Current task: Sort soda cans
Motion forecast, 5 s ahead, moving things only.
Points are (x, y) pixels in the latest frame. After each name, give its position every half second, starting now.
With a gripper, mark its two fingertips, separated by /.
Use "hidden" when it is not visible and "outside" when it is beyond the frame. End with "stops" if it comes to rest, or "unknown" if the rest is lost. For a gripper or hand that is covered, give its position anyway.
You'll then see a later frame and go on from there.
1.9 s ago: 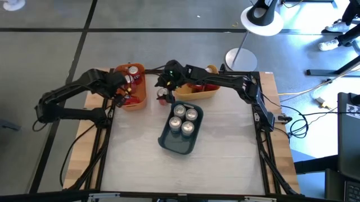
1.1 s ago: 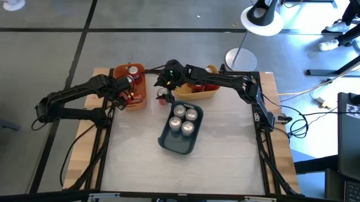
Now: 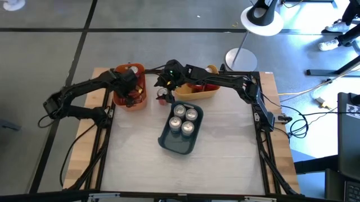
red soda can: (132, 99) (132, 99) (132, 99) (133, 99) (134, 99) (135, 99) (134, 98) (134, 98) (134, 92) (137, 86) (144, 87)
robot's left gripper: (124, 93)/(129, 100) (126, 97)/(131, 103) (128, 98)/(133, 105) (130, 98)/(135, 104) (131, 95)/(134, 98) (129, 94)/(132, 97) (129, 96)/(134, 103) (130, 101)/(136, 107) (129, 95)/(135, 101) (130, 88)/(135, 95) (141, 87)/(144, 96)
robot's right gripper: (157, 99)/(155, 87) (156, 99)/(155, 86) (155, 98)/(154, 86) (155, 98)/(154, 86) (155, 99)/(154, 87) (155, 98)/(154, 86) (156, 98)/(154, 86) (156, 98)/(155, 86) (155, 98)/(154, 85) (152, 93)/(152, 81) (147, 94)/(146, 82)

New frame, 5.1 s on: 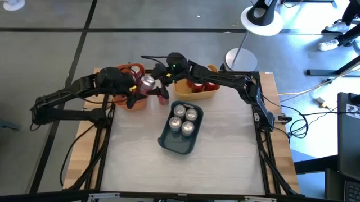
red soda can: (146, 87) (148, 88) (164, 79) (169, 68) (168, 57) (166, 59) (165, 61) (163, 62) (154, 69) (141, 79) (135, 87)
robot's left gripper: (143, 87)/(146, 96) (145, 86)/(148, 96) (138, 80)/(141, 93) (142, 79)/(146, 90) (143, 67)/(151, 80) (153, 63)/(162, 77) (156, 60)/(166, 74) (157, 61)/(164, 72) (147, 58)/(156, 68) (129, 73)/(137, 80) (125, 89)/(133, 95)
robot's right gripper: (146, 94)/(145, 82) (144, 93)/(142, 83) (161, 83)/(158, 72) (170, 73)/(168, 65) (170, 54)/(168, 50) (168, 55)/(167, 52) (165, 58)/(164, 56) (166, 59)/(163, 56) (181, 51)/(175, 45) (184, 59)/(176, 53) (181, 68)/(173, 62)

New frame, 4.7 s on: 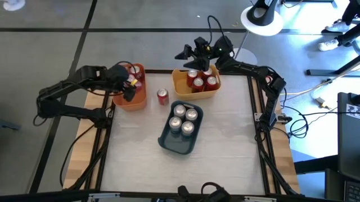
red soda can: (135, 84) (134, 90) (135, 94) (137, 95) stops
red soda can: (163, 97) (163, 97) (163, 97) (163, 97) (163, 97) (163, 97) (163, 97) (163, 97) (164, 97) (163, 95) (147, 90)
robot's left gripper: (124, 83)/(133, 90) (126, 90)/(134, 97) (132, 91)/(139, 97) (136, 91)/(143, 98) (135, 86)/(143, 95) (153, 78)/(160, 87) (159, 85)/(165, 93) (160, 86)/(166, 95) (160, 93)/(166, 102) (161, 92)/(166, 99) (152, 85)/(158, 93)
robot's right gripper: (183, 64)/(175, 57) (180, 69)/(173, 63) (180, 71)/(173, 65) stops

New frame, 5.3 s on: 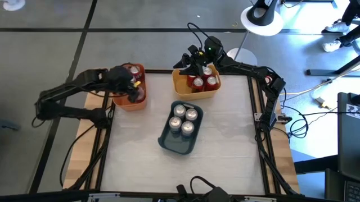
red soda can: (135, 87) (127, 93) (126, 96) stops
robot's left gripper: (133, 87)/(141, 93) (120, 91)/(129, 96) (122, 94)/(131, 98) (122, 95)/(132, 98) (121, 94)/(133, 98) (121, 82)/(133, 87) (140, 76)/(149, 83) (157, 81)/(165, 88) (165, 75)/(174, 81) (163, 62)/(173, 67) (169, 70)/(177, 76)
robot's right gripper: (179, 73)/(174, 67) (178, 72)/(173, 66) (178, 72)/(173, 66) (178, 72)/(173, 66) (178, 72)/(173, 66) (177, 71)/(173, 65) (182, 72)/(178, 67) (202, 80)/(207, 70) (217, 89)/(225, 80) (220, 98)/(228, 90) (215, 90)/(224, 83)

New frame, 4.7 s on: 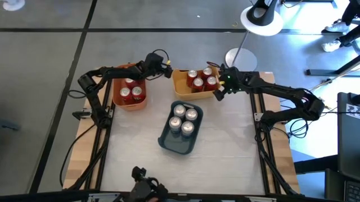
yellow plastic bin: (196, 83) (202, 84) (206, 85) stops
dark teal plastic bin: (181, 128) (181, 128) (181, 128) (181, 128) (181, 128) (181, 128) (181, 128) (177, 126) (168, 123) (164, 121) (164, 120)
dark red soda can: (192, 78) (197, 82) (199, 85) stops
dark red soda can: (197, 86) (206, 87) (210, 87) stops
dark red soda can: (211, 84) (216, 81) (215, 76) (211, 74) stops
silver soda can: (179, 113) (179, 113) (179, 113) (179, 113) (179, 113) (179, 113) (179, 113) (175, 111) (166, 108) (162, 107) (161, 106)
silver soda can: (191, 116) (191, 116) (191, 116) (191, 116) (191, 116) (191, 116) (191, 116) (187, 115) (178, 111) (174, 109) (173, 109)
silver soda can: (175, 125) (175, 125) (175, 125) (175, 125) (175, 125) (175, 125) (175, 125) (171, 123) (163, 120) (158, 118) (158, 118)
silver soda can: (187, 129) (187, 129) (187, 129) (187, 129) (187, 129) (187, 129) (187, 129) (183, 127) (175, 124) (170, 122) (170, 121)
robot's left gripper: (162, 64)/(171, 68) (174, 74)/(180, 80) (181, 82)/(186, 90) (186, 88)/(190, 97) (180, 82)/(185, 91) (159, 95)/(164, 105) (149, 100)/(155, 110) (149, 100)/(155, 111) (152, 101)/(157, 111) (155, 106)/(159, 117) (152, 138)/(151, 152)
robot's right gripper: (214, 93)/(222, 86) (219, 88)/(229, 81) (225, 80)/(236, 73) (221, 77)/(232, 69) (227, 80)/(238, 72) (216, 117)/(222, 107) (203, 135)/(207, 122) (193, 127)/(197, 115) (185, 122)/(190, 111) (181, 118)/(186, 106) (186, 115)/(192, 103)

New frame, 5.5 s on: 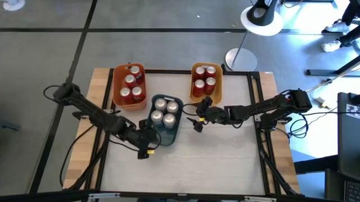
dark teal plastic bin: (164, 120) (166, 114) (168, 103) (169, 94) (170, 89) (171, 85) stops
silver soda can: (161, 106) (161, 101) (162, 91) (164, 83) (165, 78) (165, 74) stops
silver soda can: (173, 109) (173, 103) (174, 92) (175, 83) (176, 78) (177, 74) stops
silver soda can: (157, 118) (159, 113) (161, 102) (162, 93) (164, 88) (165, 84) stops
silver soda can: (169, 121) (171, 115) (173, 103) (174, 94) (175, 89) (176, 84) stops
robot's left gripper: (155, 136)/(155, 149) (159, 129)/(162, 140) (162, 115)/(166, 123) (161, 98)/(165, 105) (164, 91)/(169, 98) (167, 94)/(173, 104) (164, 97)/(168, 108) (156, 107)/(156, 108) (145, 104)/(145, 105) (146, 118)/(146, 119) (142, 117)/(142, 118)
robot's right gripper: (187, 117)/(192, 105) (188, 122)/(193, 109) (192, 119)/(199, 106) (193, 119)/(199, 106) (194, 120)/(200, 107) (193, 123)/(198, 109) (198, 118)/(200, 105) (215, 105)/(216, 102) (228, 103)/(229, 102) (230, 109)/(230, 108) (228, 109)/(228, 108)

